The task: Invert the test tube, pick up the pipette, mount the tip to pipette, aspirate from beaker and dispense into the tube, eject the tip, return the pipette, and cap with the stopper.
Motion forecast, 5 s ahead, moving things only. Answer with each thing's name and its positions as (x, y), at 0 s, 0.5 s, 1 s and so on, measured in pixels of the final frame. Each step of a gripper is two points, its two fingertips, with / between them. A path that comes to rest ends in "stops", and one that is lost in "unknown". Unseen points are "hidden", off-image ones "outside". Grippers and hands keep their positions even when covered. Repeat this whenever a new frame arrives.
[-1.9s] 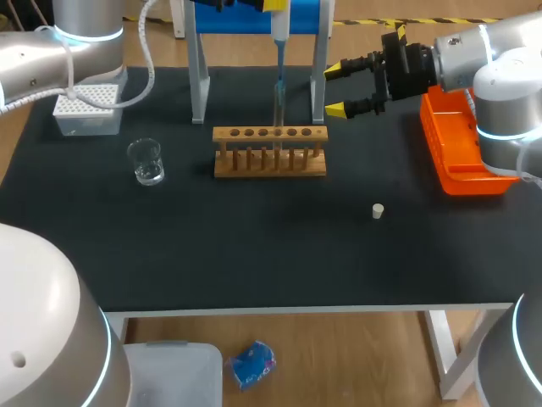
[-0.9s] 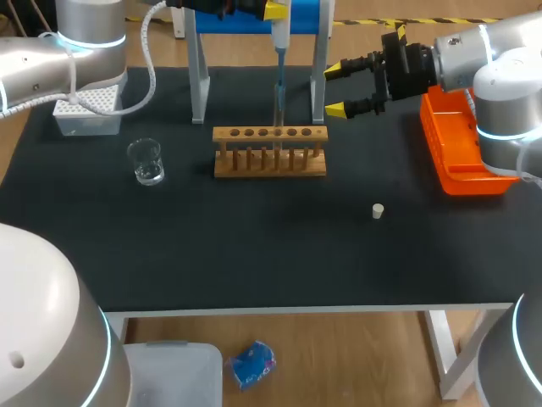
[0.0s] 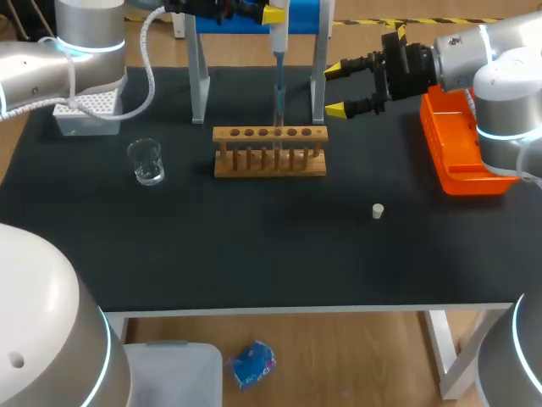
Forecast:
robot's right gripper: (323, 109)/(321, 79) (325, 104)/(324, 73) (339, 32)/outside (334, 10)/outside outside outside outside outside outside outside outside

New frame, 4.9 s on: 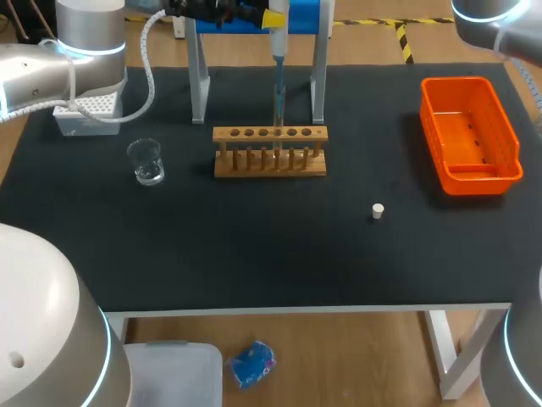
white and blue pipette: (279, 39) (279, 36) (279, 36) (279, 36) (279, 36) (279, 36) (279, 36) (279, 36) (279, 36) (280, 33) (280, 26)
robot's left gripper: (289, 9)/(286, 16) (289, 7)/(287, 14) (289, 6)/(287, 13) (289, 6)/(287, 13) (289, 6)/(287, 13) (289, 6)/(287, 13) (289, 6)/(287, 13) (289, 6)/(287, 13) (289, 6)/(287, 13) (290, 3)/(287, 11) outside/(288, 4)
robot's right gripper: outside outside outside outside (344, 56)/(342, 24) (334, 97)/(332, 67) (319, 96)/(315, 67) stops

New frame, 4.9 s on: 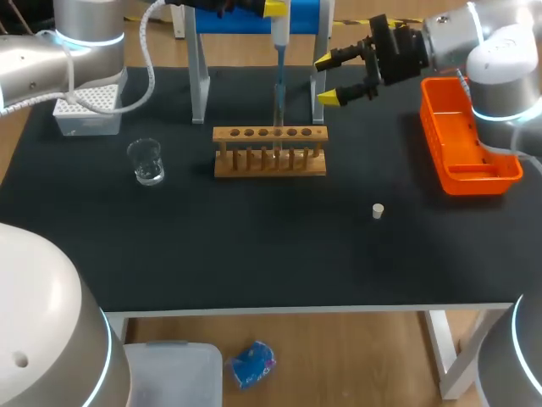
white and blue pipette: (280, 28) (281, 20) (282, 14) (283, 6) (264, 24) (246, 42) (240, 75) (257, 110) (270, 112) stops
robot's left gripper: outside/(288, 6) outside outside outside outside outside (250, 56)/(246, 65) (266, 86)/(263, 95) (282, 85)/(279, 94) stops
robot's right gripper: (316, 98)/(313, 70) (316, 98)/(313, 70) (316, 98)/(312, 70) (316, 98)/(312, 70) (316, 98)/(312, 70) (316, 98)/(312, 70) (316, 99)/(312, 70) (316, 99)/(312, 70) (316, 99)/(312, 70) (323, 107)/(315, 76) (296, 145)/(284, 109)

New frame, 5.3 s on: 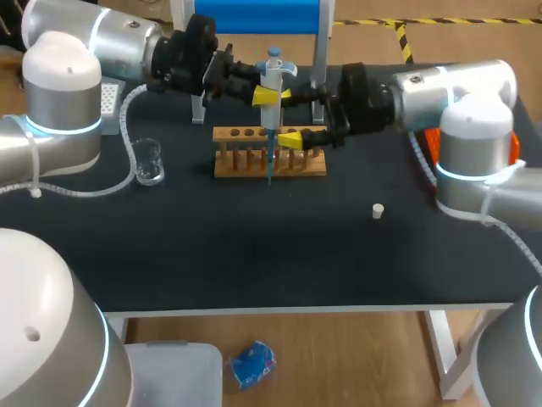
white and blue pipette: (271, 111) (271, 111) (271, 111) (271, 111) (272, 111) (273, 112) (278, 109) (310, 90) (384, 62) (450, 68) (492, 76)
robot's left gripper: (282, 84)/(279, 93) (282, 84)/(279, 93) (282, 84)/(279, 93) (282, 84)/(279, 93) (282, 84)/(279, 93) (282, 85)/(279, 94) (284, 79)/(277, 100) (286, 73)/(275, 106) stops
robot's right gripper: (276, 138)/(269, 106) (256, 124)/(249, 94) (249, 126)/(246, 93) (248, 131)/(250, 97) (249, 116)/(250, 106) (251, 116)/(253, 107) (252, 119)/(253, 110) (286, 97)/(286, 88) (365, 66)/(365, 56) (434, 71)/(434, 61) (472, 80)/(473, 71)

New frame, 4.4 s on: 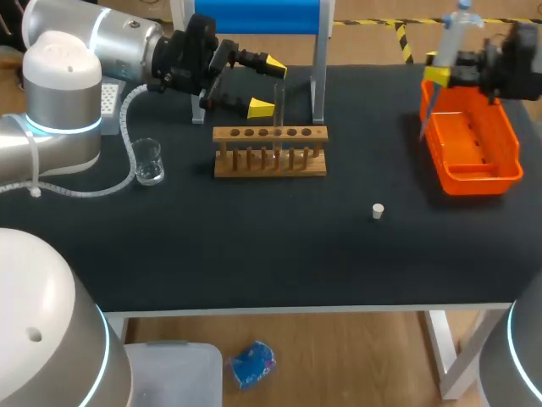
white and blue pipette: (442, 66) (484, 75) (509, 83) (517, 87) stops
robot's left gripper: (286, 73)/(275, 106) (286, 73)/(275, 106) (286, 73)/(275, 106) (286, 73)/(275, 106) (286, 73)/(275, 106) (286, 73)/(275, 106) (286, 73)/(275, 106) (298, 61)/(288, 94) (370, 23)/(367, 53) (397, 23)/(395, 53) (402, 20)/(403, 50)
robot's right gripper: (421, 70)/(421, 61) (467, 78)/(468, 69) (488, 87)/(490, 78) (500, 89)/(501, 80) stops

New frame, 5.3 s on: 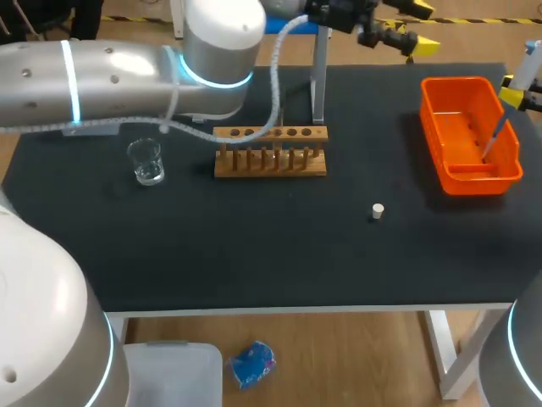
robot's left gripper: (436, 14)/(440, 45) (476, 11)/(482, 40) (487, 10)/(494, 39) (514, 3)/(521, 29) (531, 12)/(531, 17) (533, 16)/(533, 16) (533, 18)/(533, 18) (535, 19)/(535, 19) (537, 22)/(537, 22) (540, 32)/(540, 32) (537, 34)/(537, 34)

